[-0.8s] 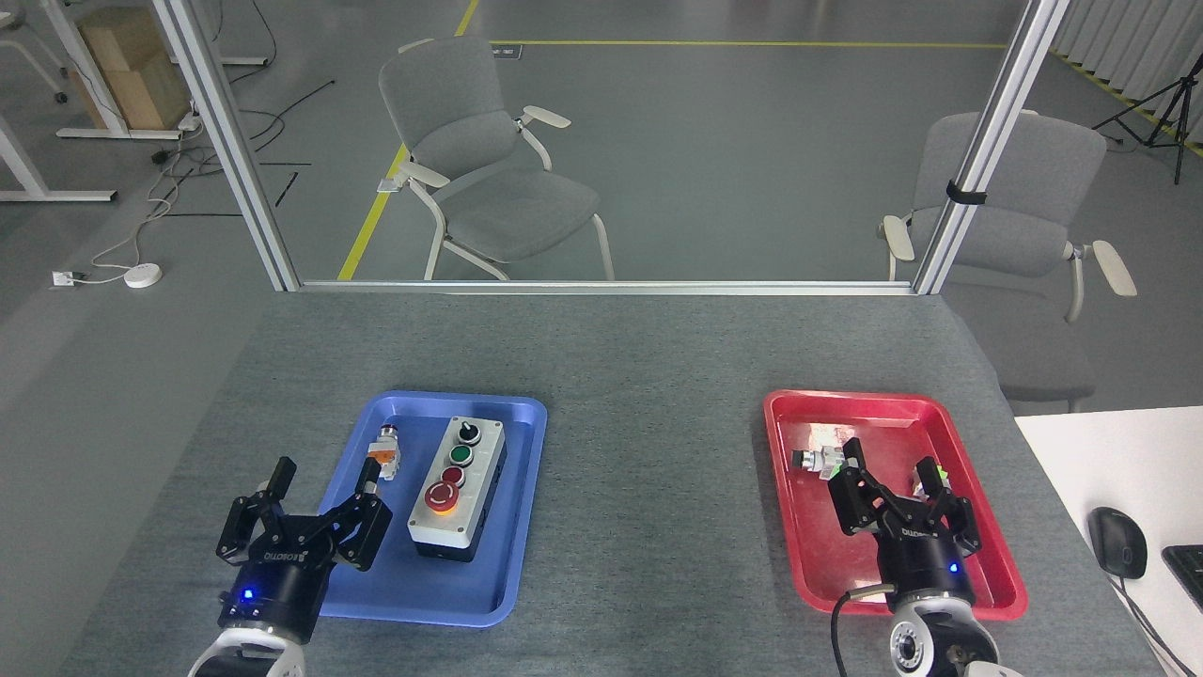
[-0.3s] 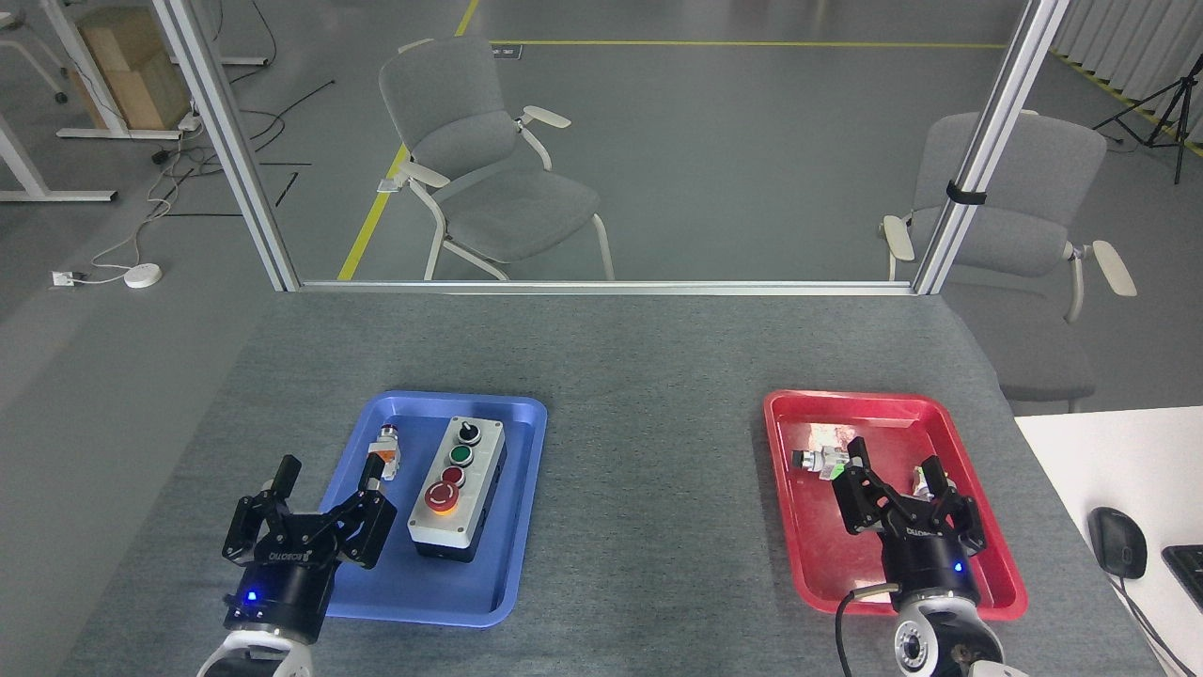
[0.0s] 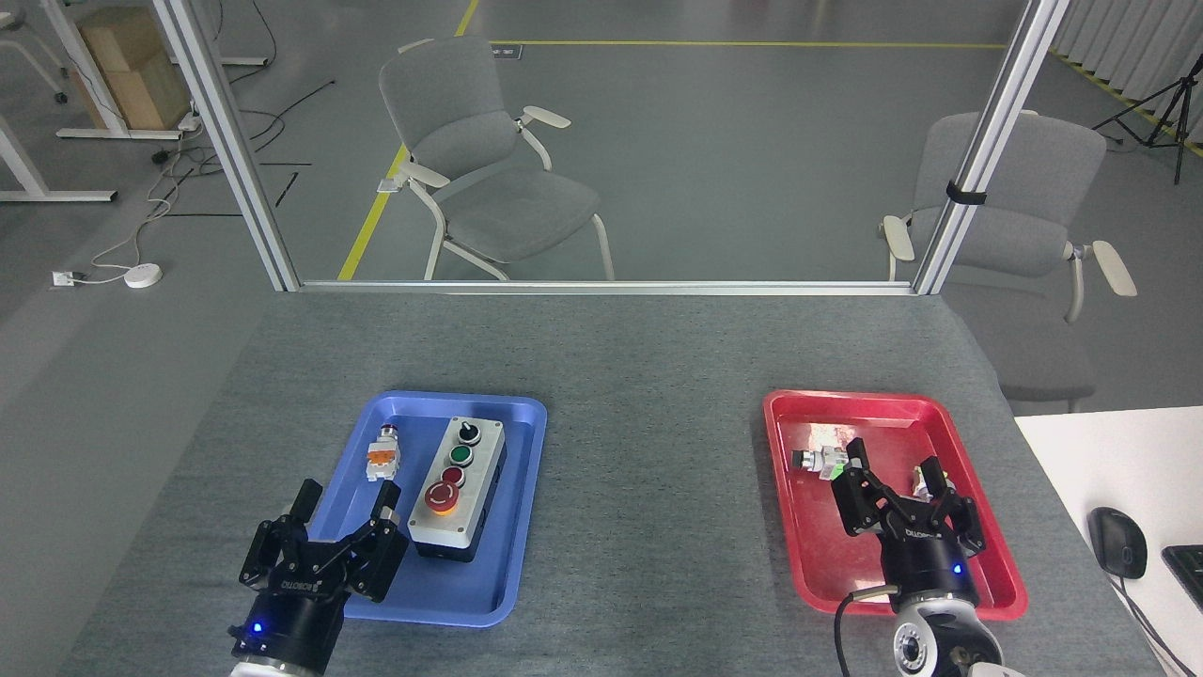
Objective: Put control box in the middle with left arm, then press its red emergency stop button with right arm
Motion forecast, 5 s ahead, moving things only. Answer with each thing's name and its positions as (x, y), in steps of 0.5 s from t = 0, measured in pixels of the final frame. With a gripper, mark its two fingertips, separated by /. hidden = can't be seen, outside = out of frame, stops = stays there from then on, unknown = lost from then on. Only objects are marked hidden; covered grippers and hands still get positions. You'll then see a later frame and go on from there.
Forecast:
grey control box with buttons: (457, 489) (457, 489) (457, 489) (457, 489) (461, 487) (469, 480) (490, 451) (571, 458) (668, 496) (663, 514) (662, 522)
robot's left gripper: (315, 482)/(385, 481) (386, 518)/(458, 532) (400, 516)/(468, 527) (402, 514)/(469, 522) (426, 504)/(492, 513) (464, 499)/(472, 501) (463, 434)/(463, 434) (602, 485)/(602, 485) (657, 507)/(657, 507) (620, 518)/(681, 551) (604, 524)/(669, 558)

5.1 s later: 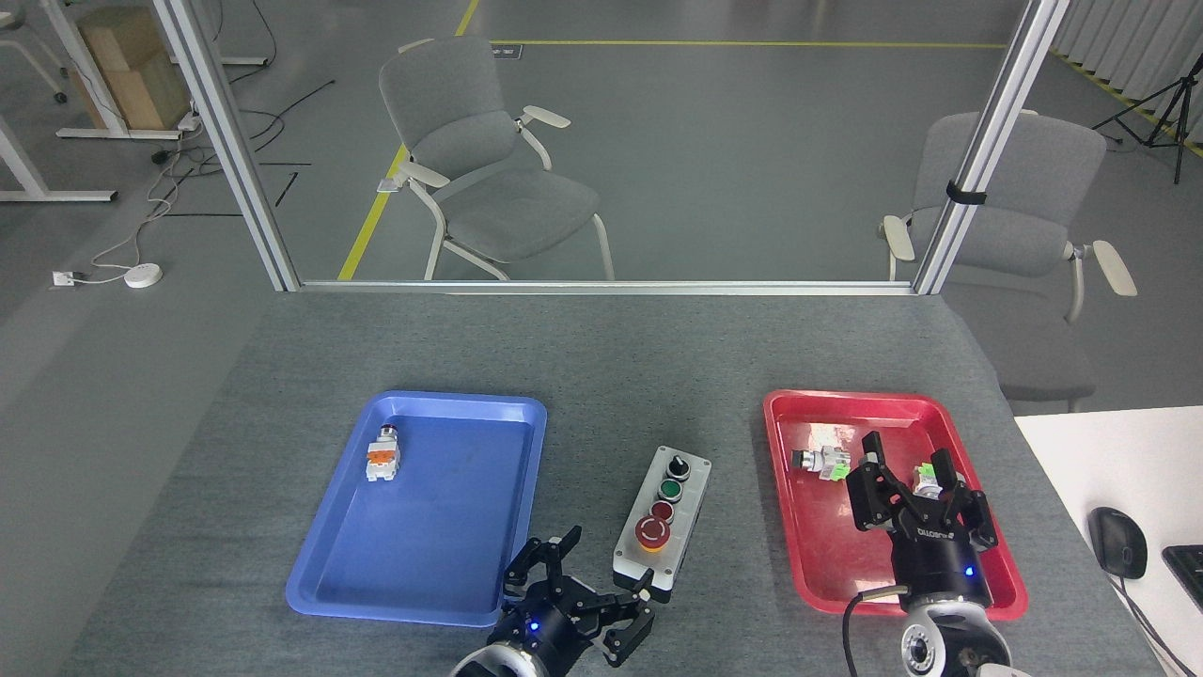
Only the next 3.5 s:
robot's left gripper: (580, 531)/(646, 567) (381, 478)/(453, 487) (321, 426)/(393, 420) (302, 418)/(376, 410) (306, 424)/(380, 416) (339, 489)/(410, 483) (362, 502)/(432, 497) (363, 503)/(432, 497)
robot's right gripper: (927, 445)/(876, 434) (839, 413)/(839, 413) (663, 485)/(663, 485) (641, 513)/(641, 513) (645, 526)/(645, 526) (787, 388)/(755, 386) (890, 430)/(843, 420) (914, 449)/(851, 435)

